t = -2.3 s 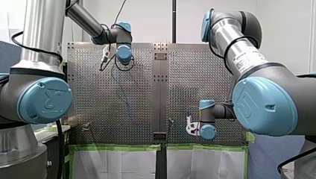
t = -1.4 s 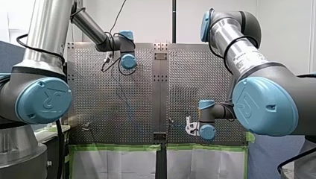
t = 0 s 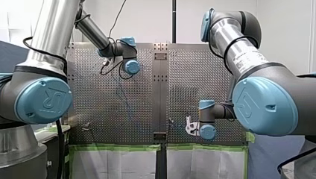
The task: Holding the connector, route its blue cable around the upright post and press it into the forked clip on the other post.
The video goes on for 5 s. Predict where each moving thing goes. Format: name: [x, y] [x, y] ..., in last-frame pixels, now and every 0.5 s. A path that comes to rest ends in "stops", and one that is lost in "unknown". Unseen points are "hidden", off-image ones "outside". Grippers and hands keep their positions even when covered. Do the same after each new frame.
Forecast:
robot's left gripper: [122, 65] [121, 63] [118, 62] [119, 62] [119, 68] [121, 79] [121, 87] [120, 91] [120, 101] [122, 103] [123, 111]

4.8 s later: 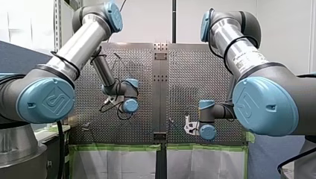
robot's left gripper: [123, 108] [126, 117] [130, 124] [132, 127] [139, 132] [147, 134] [152, 135] [153, 134] [152, 134] stops
robot's right gripper: [202, 124] [202, 124] [202, 124] [201, 124] [201, 124] [201, 124] [200, 124] [198, 125] [195, 125] stops

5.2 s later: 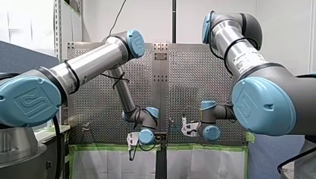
robot's left gripper: [150, 138] [150, 135] [152, 133] [156, 132] [160, 126] [158, 125] [155, 125] [154, 125] stops
robot's right gripper: [194, 125] [195, 126] [203, 126] [201, 126] [197, 128] [196, 128] [195, 128] stops

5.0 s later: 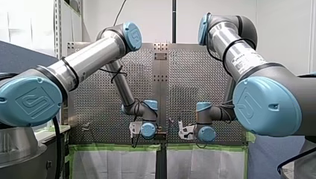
robot's left gripper: [152, 125] [154, 126] [159, 127] [163, 124] stops
robot's right gripper: [192, 128] [194, 128] [196, 126] [198, 125] [200, 124] [201, 124] stops

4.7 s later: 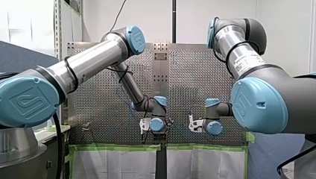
robot's left gripper: [162, 123] [162, 124] [162, 126] [161, 124] [160, 123] [160, 125] [161, 125] [165, 122] [168, 130] [170, 121] [169, 123]

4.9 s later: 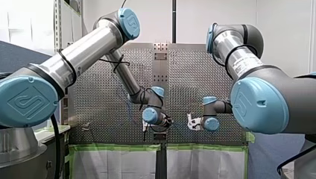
robot's left gripper: [169, 123] [169, 123] [169, 123] [169, 123] [167, 118] [164, 108] [159, 101] [155, 97] [150, 93] [150, 90] [146, 93]

